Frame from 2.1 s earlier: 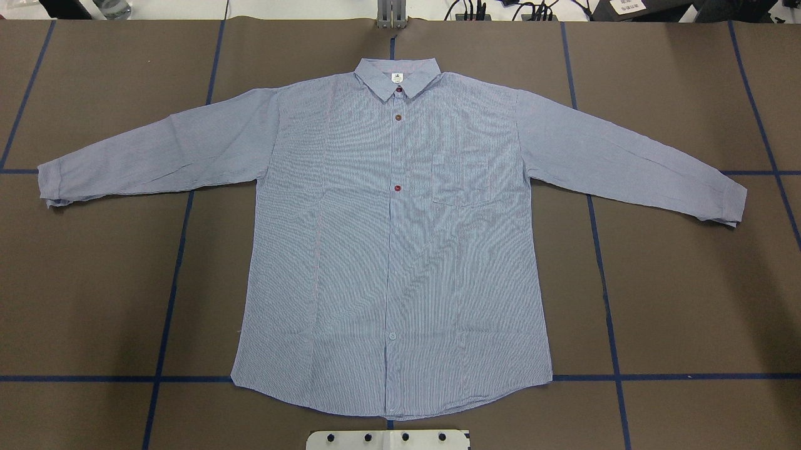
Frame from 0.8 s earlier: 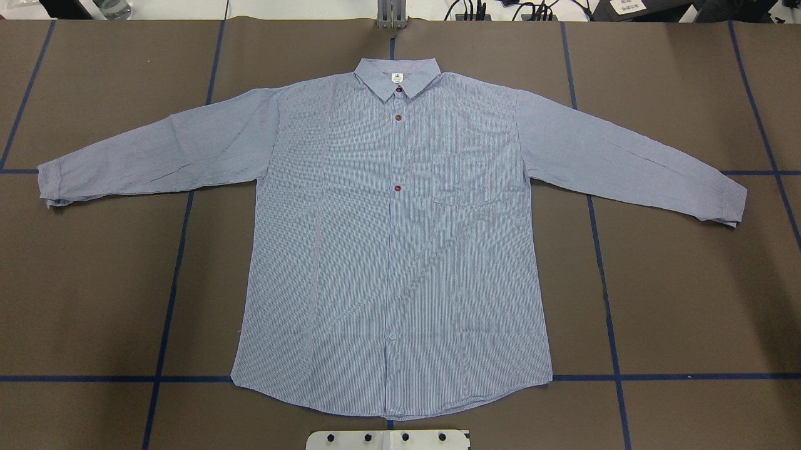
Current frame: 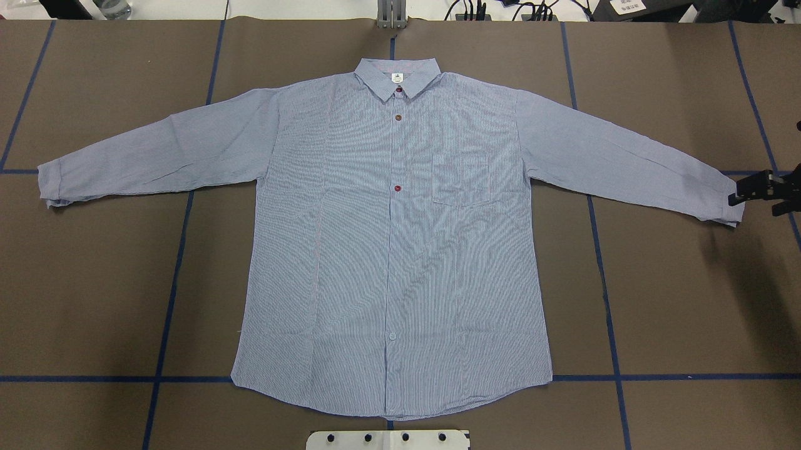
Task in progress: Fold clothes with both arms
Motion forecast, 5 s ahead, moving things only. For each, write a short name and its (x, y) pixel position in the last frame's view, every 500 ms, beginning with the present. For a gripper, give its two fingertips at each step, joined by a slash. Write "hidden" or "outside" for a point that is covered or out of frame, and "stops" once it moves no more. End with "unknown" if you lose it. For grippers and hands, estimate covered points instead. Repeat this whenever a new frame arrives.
blue striped shirt: (393, 226) (393, 226) (393, 226) (393, 226) (393, 226) (393, 226) (392, 226) (384, 227) (373, 229) (363, 231) (358, 232)
robot's right gripper: (729, 202)/(770, 212) (707, 202)/(746, 219) (707, 200)/(742, 222) (708, 202)/(740, 225) (711, 206)/(740, 227) (716, 212)/(733, 224) (719, 213)/(721, 214) (671, 179)/(672, 181) (533, 150)/(535, 151) (416, 148)/(418, 150) (354, 145)/(356, 146)

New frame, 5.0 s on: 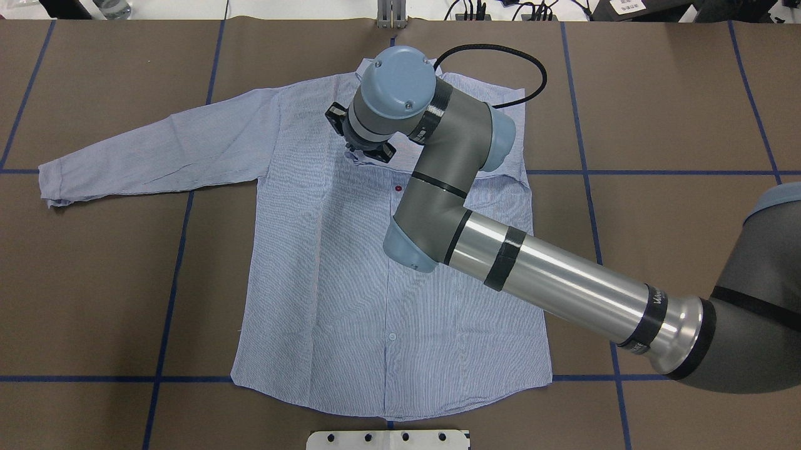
blue striped shirt: (358, 233) (357, 233) (357, 233) (357, 233) (357, 233) (357, 233) (357, 233) (357, 233) (362, 234) (375, 236) (384, 240)
robot's left gripper: outside outside outside outside outside/(35, 185) (20, 196)/(49, 188) (38, 198)/(61, 192) (49, 198)/(55, 196) (94, 165)/(94, 164) (207, 97)/(207, 97) (345, 125)/(346, 125)
robot's right gripper: (353, 145)/(355, 146) (335, 150)/(338, 152) (305, 133)/(333, 158) (330, 133)/(365, 167) (383, 145)/(416, 179) (399, 151)/(433, 185) (407, 153)/(440, 187) (406, 152)/(440, 186) (421, 150)/(455, 186) (456, 137)/(491, 170) (527, 129)/(563, 161)

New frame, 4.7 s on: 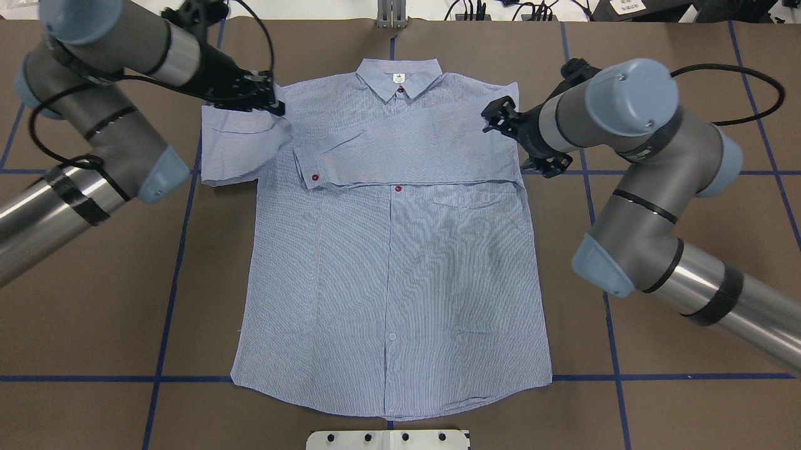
robot's left gripper: (279, 110)/(280, 109) (387, 132)/(388, 132) (432, 147)/(432, 147) (446, 159)/(446, 159) (451, 162)/(477, 156) (443, 164)/(476, 156) (365, 188)/(396, 180) (299, 192)/(329, 187) (286, 196)/(316, 191) stops
robot's right gripper: (484, 130)/(519, 164) (559, 129)/(596, 160) (576, 132)/(614, 162) (576, 134)/(615, 164) (576, 134)/(614, 164) (557, 145)/(594, 175) (510, 187)/(545, 222) (499, 272)/(532, 310) (512, 332)/(545, 369) (524, 340)/(556, 376) (525, 349)/(557, 383)

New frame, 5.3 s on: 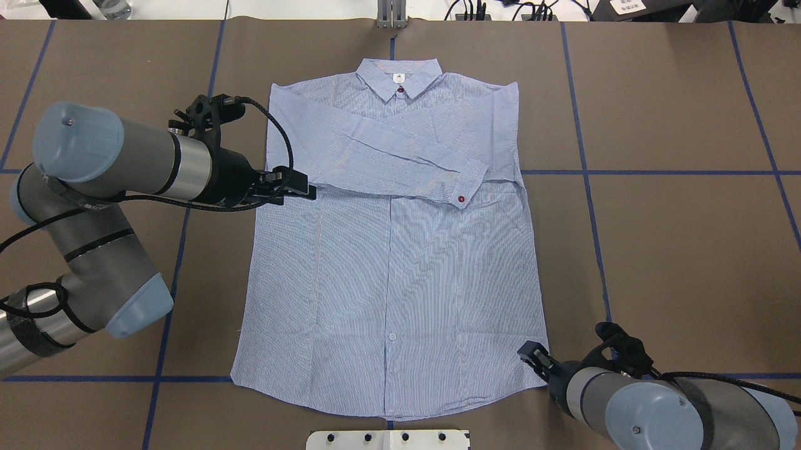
robot's left gripper: (285, 199)/(314, 194) (285, 199)/(315, 194) (284, 202)/(314, 194) (274, 250)/(305, 233) (255, 327)/(288, 310) (234, 362)/(263, 348) (229, 376)/(255, 363) (228, 380)/(252, 368) (231, 380)/(249, 371) (241, 376)/(241, 376) (243, 384)/(243, 384)
robot's right gripper: (525, 356)/(556, 388) (529, 362)/(550, 383) (542, 372)/(543, 373) (542, 372)/(543, 373) (542, 372)/(543, 373) (543, 372)/(543, 373) (542, 372)/(543, 372) (543, 371)/(544, 372) (543, 371)/(544, 372) (544, 371)/(545, 372) (553, 372)/(554, 373)

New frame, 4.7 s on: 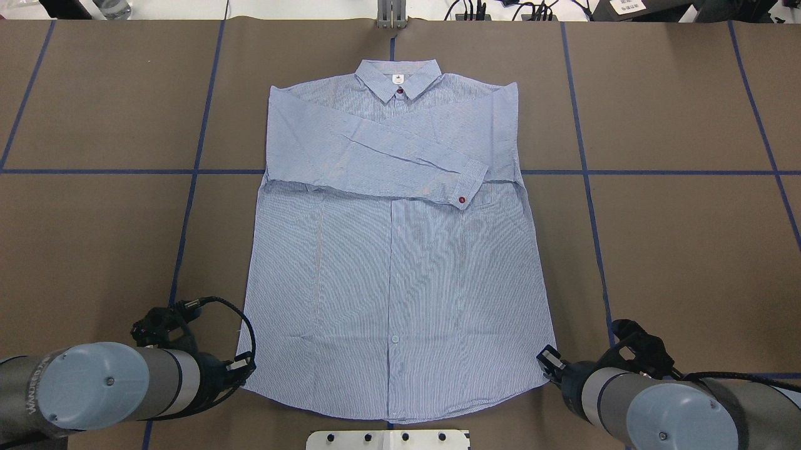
blue striped shirt: (393, 248) (396, 249) (397, 227) (396, 184) (394, 171) (396, 168) (397, 162) (395, 157) stops
robot's left gripper: (241, 379)/(242, 379) (249, 383)/(249, 383) (260, 287)/(260, 286) (233, 224)/(233, 224) (213, 193)/(213, 193) (240, 158)/(241, 158) (249, 134)/(250, 133) (258, 109)/(258, 109) stops
robot's right gripper: (548, 372)/(549, 373) (554, 358)/(555, 359) (545, 293)/(546, 294) (559, 230)/(560, 231) (573, 182)/(574, 183) (551, 154)/(551, 155) (541, 123)/(542, 124) (528, 109)/(528, 110) (521, 108)/(521, 109) (514, 106)/(514, 107) (511, 107)/(512, 107)

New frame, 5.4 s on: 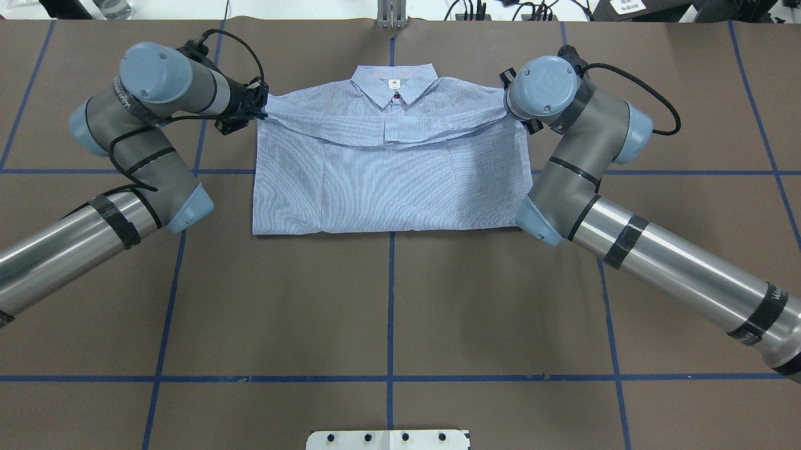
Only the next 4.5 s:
robot's left gripper: (263, 116)/(263, 115) (263, 116)/(263, 116) (260, 118)/(261, 117) (252, 123)/(261, 115) (247, 123)/(261, 108) (246, 121)/(261, 106) (246, 120)/(261, 105) (245, 120)/(260, 104) (240, 123)/(255, 108) (238, 125)/(252, 110)
robot's right gripper: (514, 106)/(515, 107) (517, 99)/(517, 100) (514, 96)/(515, 96) (510, 90)/(513, 96) (509, 70)/(522, 98) (522, 133)/(540, 167) (523, 178)/(542, 212) (526, 192)/(546, 224) (522, 197)/(536, 223) (529, 209)/(529, 210)

